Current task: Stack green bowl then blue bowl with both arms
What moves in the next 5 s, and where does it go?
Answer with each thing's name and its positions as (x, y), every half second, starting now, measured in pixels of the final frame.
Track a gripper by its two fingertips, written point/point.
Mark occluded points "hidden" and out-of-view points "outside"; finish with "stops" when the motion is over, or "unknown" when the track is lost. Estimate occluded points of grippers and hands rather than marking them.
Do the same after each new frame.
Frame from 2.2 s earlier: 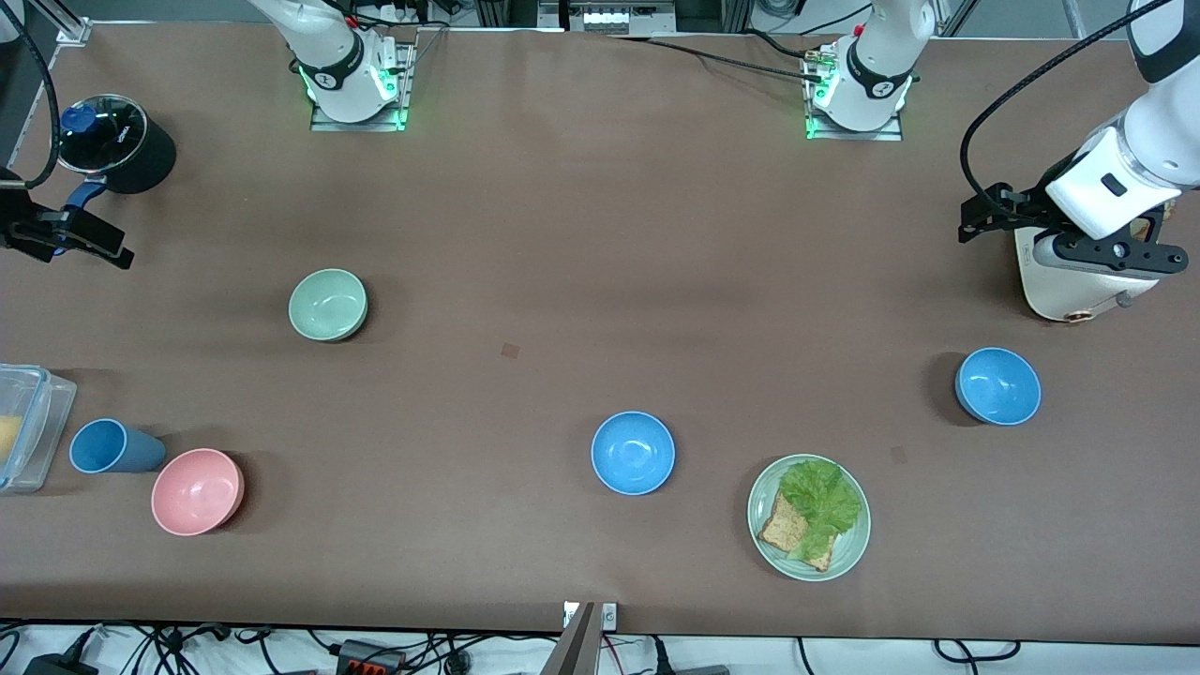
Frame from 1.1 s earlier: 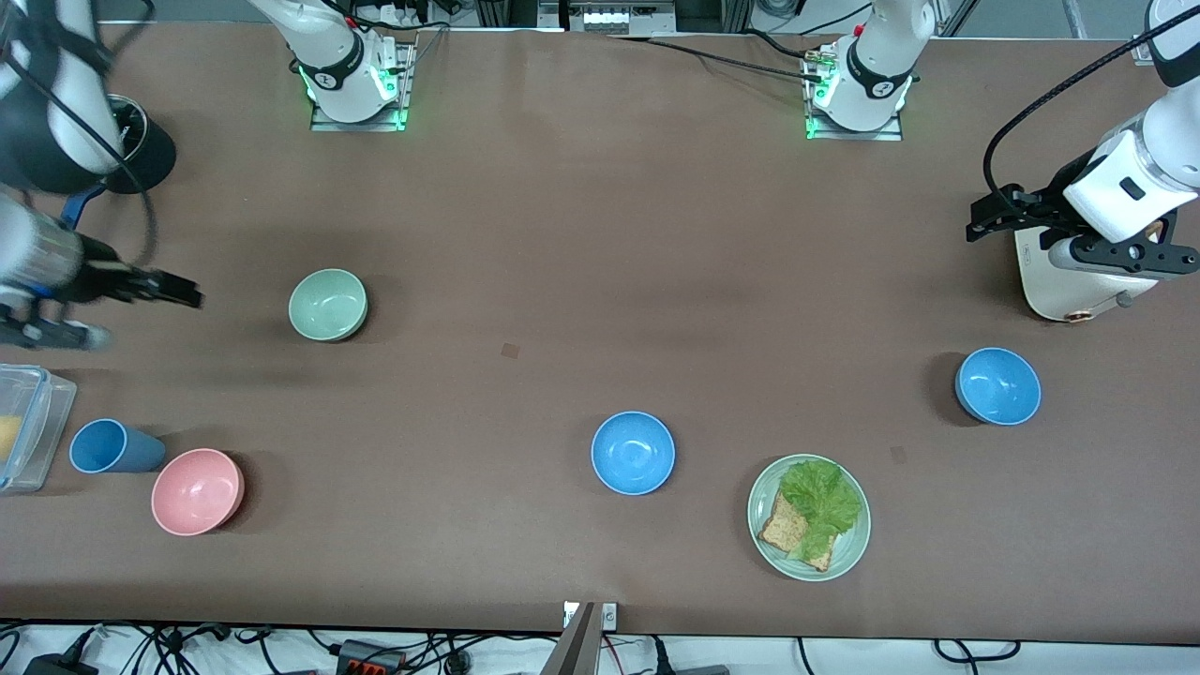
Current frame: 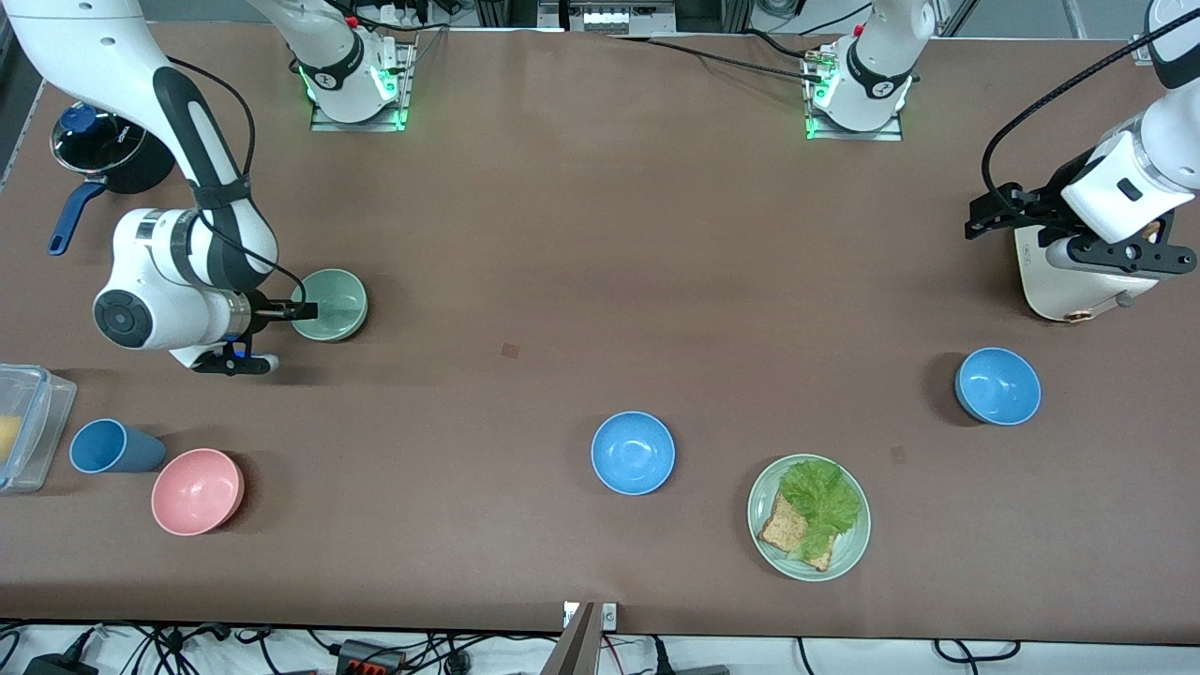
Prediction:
green bowl: (328, 304) (328, 304) (354, 313) (493, 291) (570, 280) (594, 274) stops
blue bowl: (998, 386) (998, 386) (998, 386) (998, 386) (998, 386) (998, 386) (998, 386) (993, 385) (984, 373) (911, 351) (805, 327)
robot's left gripper: (968, 233)/(1035, 241) (966, 234)/(1032, 242) (984, 281)/(1044, 283) (1019, 345)/(1074, 354) (1007, 370)/(1059, 382) (1009, 374)/(1058, 385) (1003, 376)/(1048, 388) (1013, 384)/(1024, 388) (1016, 385)/(1018, 386) (993, 368)/(995, 369) (904, 345)/(906, 346)
robot's right gripper: (264, 308)/(311, 309) (287, 307)/(304, 308) (313, 315)/(316, 314) (456, 296)/(459, 295) (550, 278)/(552, 278) (556, 273)/(570, 273) (430, 298)/(489, 302) (268, 345)/(329, 356) (166, 349)/(224, 366) (54, 330)/(120, 340) (26, 309)/(97, 316)

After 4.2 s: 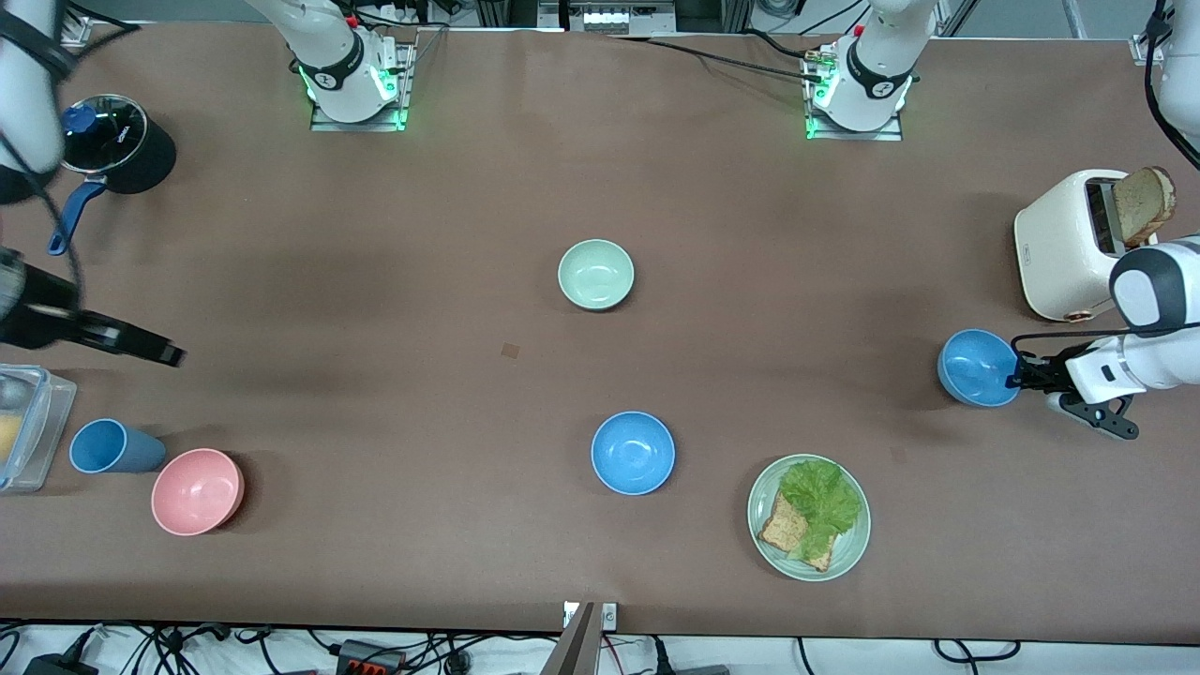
blue bowl: (981, 367) (875, 343) (770, 319) (674, 301) (617, 291) (602, 273) (598, 266) stops
robot's left gripper: (1009, 384)/(1011, 385) (976, 361)/(979, 362) (845, 329)/(847, 329) (697, 293)/(700, 292) (644, 274)/(646, 273) (630, 258)/(632, 257) (626, 252)/(628, 251) (630, 267)/(641, 261) (693, 285)/(705, 278) (746, 302)/(761, 297) (820, 321)/(837, 322)
robot's right gripper: (120, 343)/(179, 358) (35, 324)/(105, 332) (36, 301)/(106, 307) (60, 265)/(130, 271) (61, 259)/(131, 264) (63, 253)/(133, 258) stops

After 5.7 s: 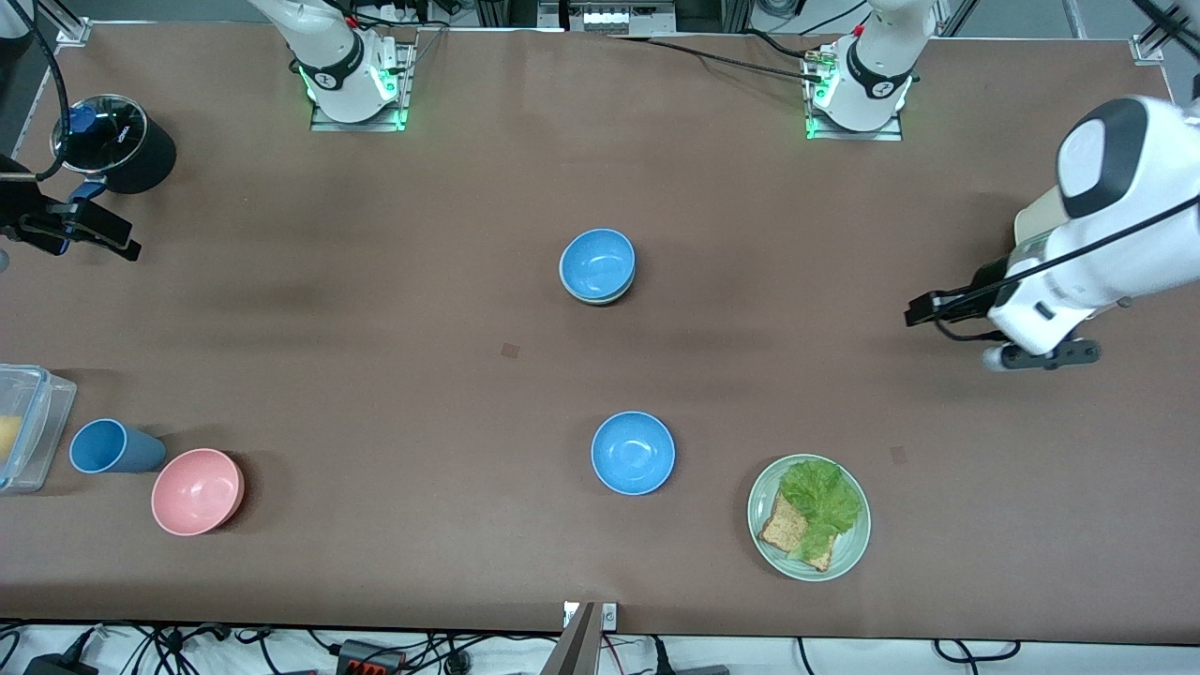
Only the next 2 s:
robot's left gripper: (907, 320)/(944, 317) (954, 302)/(1013, 293) (982, 287)/(1044, 279) (978, 283)/(1044, 275) (976, 279)/(1042, 272)

